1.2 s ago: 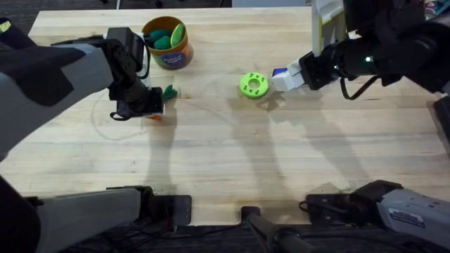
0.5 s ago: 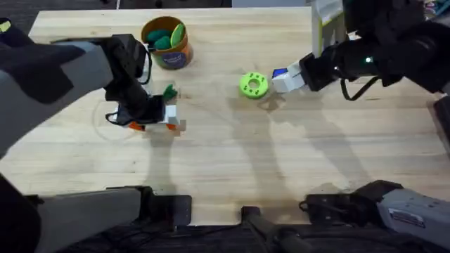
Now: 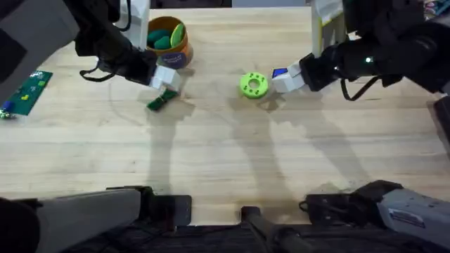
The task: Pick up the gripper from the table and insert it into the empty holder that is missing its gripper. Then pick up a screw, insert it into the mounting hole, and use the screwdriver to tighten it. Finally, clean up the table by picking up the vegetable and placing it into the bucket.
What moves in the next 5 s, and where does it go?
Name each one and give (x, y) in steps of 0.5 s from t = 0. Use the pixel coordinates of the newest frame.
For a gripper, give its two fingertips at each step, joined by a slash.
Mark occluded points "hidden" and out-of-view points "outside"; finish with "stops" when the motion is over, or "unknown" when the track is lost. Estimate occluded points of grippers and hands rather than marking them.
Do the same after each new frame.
small dark green toy vegetable: (162, 99) (162, 99) (163, 99) (164, 95) (169, 61) (166, 51) (163, 40) (163, 35) stops
left gripper: (139, 79)/(171, 88) (146, 86)/(175, 101) (153, 93)/(174, 107) (160, 91)/(169, 99) (164, 56)/(176, 64) (154, 44)/(175, 52) (143, 31)/(173, 39) (116, 17)/(163, 26) (92, 25)/(149, 33) (86, 34)/(144, 41) (86, 34)/(144, 41)

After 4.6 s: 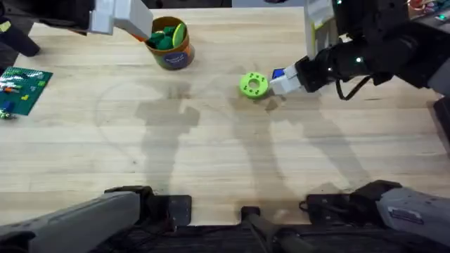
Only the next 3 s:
left gripper: (86, 34)/(144, 41) (86, 34)/(144, 41) (90, 37)/(147, 43) (94, 41)/(150, 45) (97, 44)/(153, 48) (102, 52)/(154, 55) (108, 60)/(155, 63)
right gripper: (278, 86)/(309, 70) (278, 86)/(309, 70) (283, 84)/(316, 67) (288, 81)/(323, 64) (292, 79)/(330, 62) (306, 80)/(344, 67) (319, 81)/(358, 72)

